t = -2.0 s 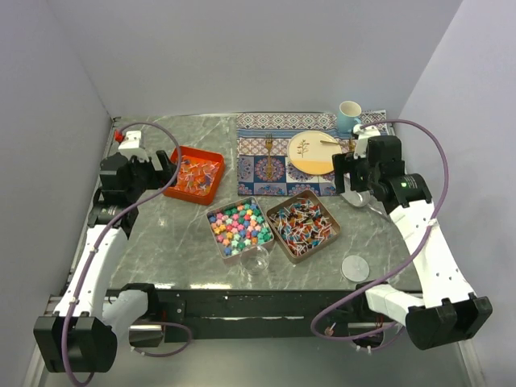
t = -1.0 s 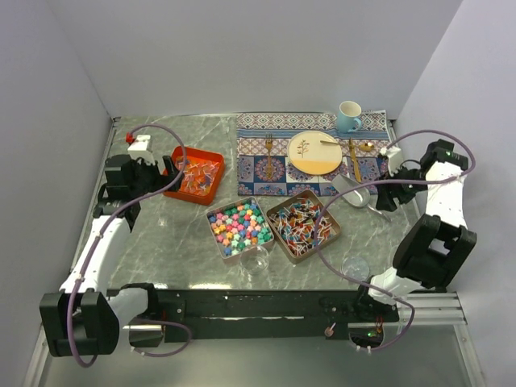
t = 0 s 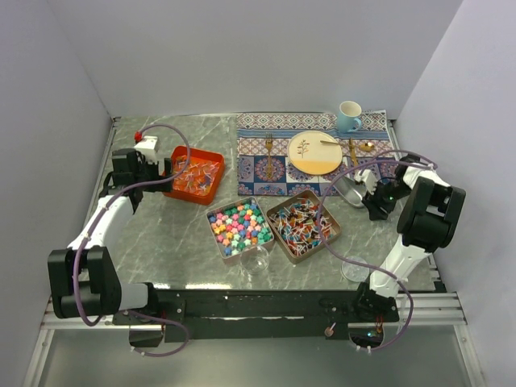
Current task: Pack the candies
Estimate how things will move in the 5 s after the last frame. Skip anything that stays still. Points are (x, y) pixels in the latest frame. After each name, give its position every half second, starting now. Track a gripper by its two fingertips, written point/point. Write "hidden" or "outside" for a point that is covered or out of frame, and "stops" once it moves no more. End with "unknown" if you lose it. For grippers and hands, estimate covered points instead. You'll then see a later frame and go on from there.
metal scoop: (359, 197) (356, 199) (331, 176) (331, 213) (320, 212) (309, 211) (307, 223) (296, 230) (290, 229) (285, 221) (286, 201)
tin of colorful star candies: (240, 230) (240, 230) (240, 230) (240, 230) (240, 230) (240, 230) (240, 230) (233, 231) (230, 231) stops
brown tin of lollipops: (303, 226) (303, 226) (303, 226) (303, 226) (303, 226) (303, 226) (303, 227) (294, 231) (290, 231) (285, 227) (285, 227)
robot's left gripper: (147, 176)/(172, 179) (146, 176)/(172, 179) (156, 168)/(181, 171) (183, 182)/(204, 187) (179, 188)/(199, 191) (174, 189)/(194, 190) (170, 187)/(191, 188) (170, 188)/(190, 187) (169, 187)/(189, 185) (167, 181)/(187, 181) (165, 180)/(186, 180)
robot's right gripper: (370, 219)/(375, 208) (372, 215)/(373, 214) (370, 175)/(372, 171) (372, 206)/(370, 201) (358, 184)/(354, 180) (346, 178)/(342, 174) (339, 198)/(335, 194) (330, 226)/(328, 221) (326, 235)/(326, 231) (319, 230)/(320, 225) (322, 211)/(323, 206)

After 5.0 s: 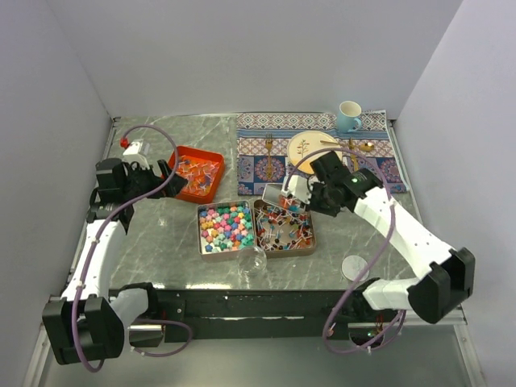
metal scoop: (286, 199) (277, 231) (270, 246) (268, 244) (280, 218) (296, 206) (294, 205) (281, 186) (255, 169) (233, 176) (245, 180)
robot's left gripper: (165, 180)/(186, 180) (154, 176)/(177, 176) (147, 178)/(170, 178) (145, 180)/(169, 180) (145, 177)/(168, 176) (164, 184)/(185, 185) (165, 184)/(186, 183) (164, 183)/(184, 183) (196, 178)/(207, 173) (205, 169)/(216, 165) (208, 164)/(219, 159)
robot's right gripper: (322, 211)/(323, 206) (312, 230)/(310, 224) (310, 224)/(307, 218) (311, 218)/(307, 213) (309, 212)/(305, 206) (342, 211)/(342, 205) (345, 207)/(344, 202) (329, 178)/(328, 172) (293, 171)/(292, 165) (271, 169)/(271, 163) (264, 171)/(264, 164)

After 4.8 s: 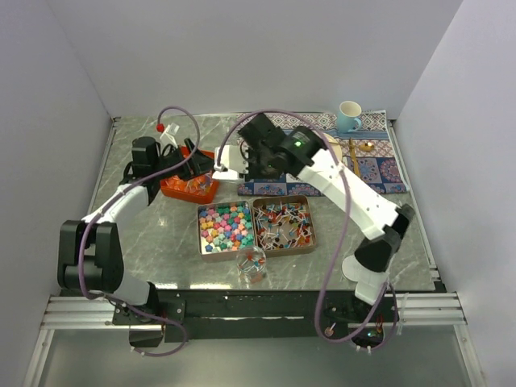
metal scoop: (234, 177) (267, 188) (293, 198) (306, 207) (297, 213) (288, 218) (281, 217) (271, 210) (269, 200) (267, 221) (267, 244)
tin of colorful star candies: (227, 231) (227, 231) (227, 231) (227, 231) (227, 231) (225, 231) (220, 231) (214, 231) stops
brown tin of lollipops: (284, 226) (284, 226) (284, 226) (284, 226) (284, 226) (282, 227) (277, 226) (271, 223) stops
robot's left gripper: (208, 170)/(219, 164) (172, 133)/(185, 126) (164, 144)/(180, 140) (162, 150)/(179, 146) (162, 153)/(179, 148) (159, 154)/(176, 149) (158, 160)/(176, 154) (156, 156)/(174, 151) (154, 156)/(173, 152) (150, 167)/(169, 159) (147, 181)/(165, 170)
robot's right gripper: (265, 172)/(265, 166) (291, 186)/(291, 180) (323, 194)/(323, 189) (332, 198)/(331, 192) (322, 203)/(321, 198) (318, 209)/(316, 204) (305, 212)/(304, 207) (303, 209)/(302, 204) (301, 211)/(301, 206) (308, 207)/(307, 201) (309, 228)/(305, 223)

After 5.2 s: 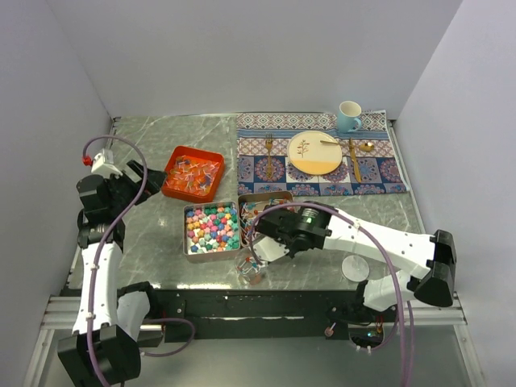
metal scoop: (268, 248) (260, 241) (245, 205) (228, 200) (227, 208) (222, 209) (216, 213) (212, 222) (210, 232) (208, 242) (203, 235)
robot's left gripper: (147, 183)/(165, 173) (146, 191)/(163, 177) (139, 171)/(159, 171) (170, 212)/(170, 212) (177, 231)/(177, 231) (178, 248)/(178, 248) (182, 254)/(182, 254) (183, 252)/(183, 252) (183, 248)/(183, 248) (184, 246)/(184, 246) (179, 229)/(179, 229)
robot's right gripper: (308, 225)/(304, 220) (303, 216)/(299, 211) (290, 185)/(287, 179) (267, 183)/(264, 178) (261, 173)/(256, 170) (245, 179)/(240, 177) (238, 183)/(233, 181) (236, 195)/(231, 192) (235, 206)/(230, 203) (235, 215)/(231, 212) (236, 213)/(233, 210)

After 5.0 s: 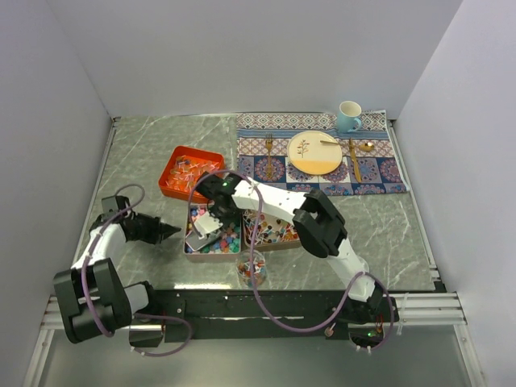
metal scoop: (203, 235) (205, 219) (219, 194) (266, 216) (272, 247) (266, 254) (264, 252) (261, 248) (224, 179) (220, 189) (217, 191)
robot's left gripper: (179, 228)/(179, 228) (173, 213)/(173, 213) (167, 216)/(169, 204) (161, 223)/(164, 198) (160, 226)/(164, 202) (161, 227)/(164, 203) (160, 225)/(163, 201) (163, 222)/(165, 198) (183, 192)/(186, 182) (198, 193)/(200, 187) (204, 188)/(204, 186)
robot's right gripper: (236, 213)/(233, 210) (240, 200)/(237, 196) (257, 183)/(255, 177) (308, 202)/(305, 197) (312, 220)/(308, 215) (308, 216)/(304, 211) (299, 215)/(294, 211) (295, 214)/(291, 210) (281, 182)/(280, 175) (264, 185)/(263, 179) (254, 190)/(253, 184)

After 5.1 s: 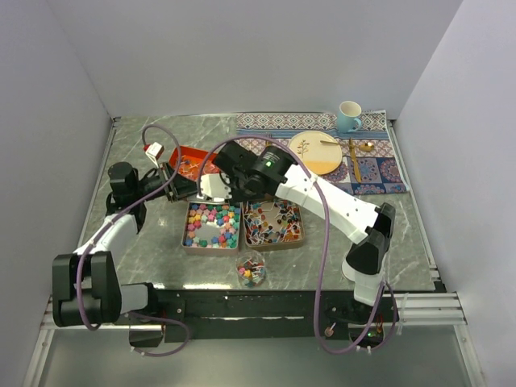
metal scoop: (217, 191) (219, 191) (221, 191) (220, 191) (219, 190) (218, 189) (219, 190) (236, 197) (231, 211) (231, 216) (229, 212)
robot's left gripper: (204, 187)/(204, 187) (206, 187)/(206, 187) (204, 188)/(204, 188) (203, 188)/(203, 188) (203, 188)/(203, 188) (202, 187)/(202, 187) (202, 187)/(202, 187) (144, 152)/(152, 141) (159, 220)/(166, 204) (164, 231)/(170, 213) (169, 241)/(175, 221)
robot's right gripper: (253, 191)/(252, 185) (248, 201)/(250, 173) (262, 201)/(262, 174) (253, 204)/(252, 180) (245, 201)/(245, 187) (244, 197)/(244, 189) (243, 197)/(244, 190) (255, 187)/(254, 181) (246, 201)/(245, 196) (255, 208)/(254, 202) (259, 207)/(258, 201)

